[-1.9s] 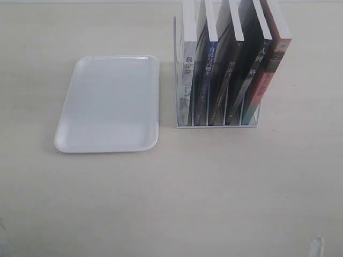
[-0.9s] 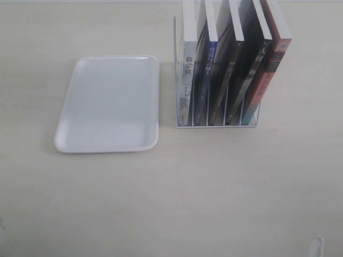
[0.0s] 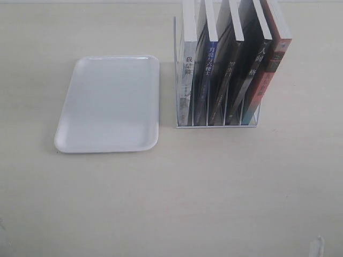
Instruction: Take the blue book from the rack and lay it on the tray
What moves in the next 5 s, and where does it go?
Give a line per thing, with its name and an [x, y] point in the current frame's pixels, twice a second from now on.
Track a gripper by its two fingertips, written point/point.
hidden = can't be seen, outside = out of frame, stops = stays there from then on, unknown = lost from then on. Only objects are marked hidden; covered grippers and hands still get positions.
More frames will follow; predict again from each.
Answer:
black gripper: outside outside outside outside outside outside [217, 6]/[242, 2] [204, 7]/[228, 4] [204, 16]/[227, 13] [207, 18]/[230, 15] [218, 11]/[241, 8]

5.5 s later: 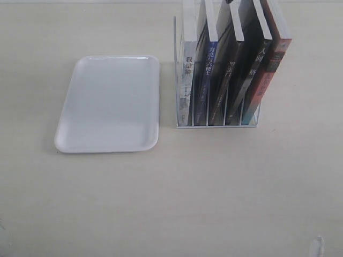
dark brown book: [226, 61] [226, 61] [229, 60] [239, 31] [239, 31] [239, 31] [234, 42] [230, 53] [228, 59] stops
black gripper: [228, 3]/[252, 0] [223, 24]/[245, 18] [228, 28]/[242, 22] outside outside outside [237, 4]/[251, 0] outside outside outside [270, 4]/[295, 0]

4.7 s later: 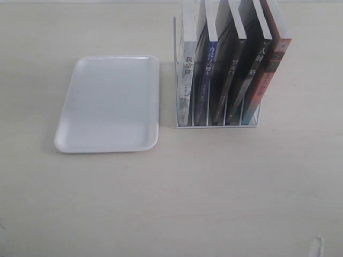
red and teal book: [266, 60] [266, 60] [267, 60] [271, 51] [274, 44] [275, 42] [270, 46] [264, 50] stops
black gripper: outside [270, 4]/[295, 0] [268, 14]/[288, 11] outside outside outside outside outside outside outside [202, 24]/[227, 21]

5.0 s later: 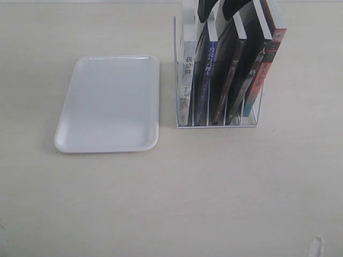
blue book: [205, 65] [207, 52] [208, 38] [210, 26] hidden hidden hidden hidden hidden hidden hidden
black gripper: [202, 22]/[227, 20] outside outside outside outside outside outside [110, 76]/[123, 76] [110, 86]/[123, 86] [108, 87]/[121, 87] [103, 89]/[120, 90]

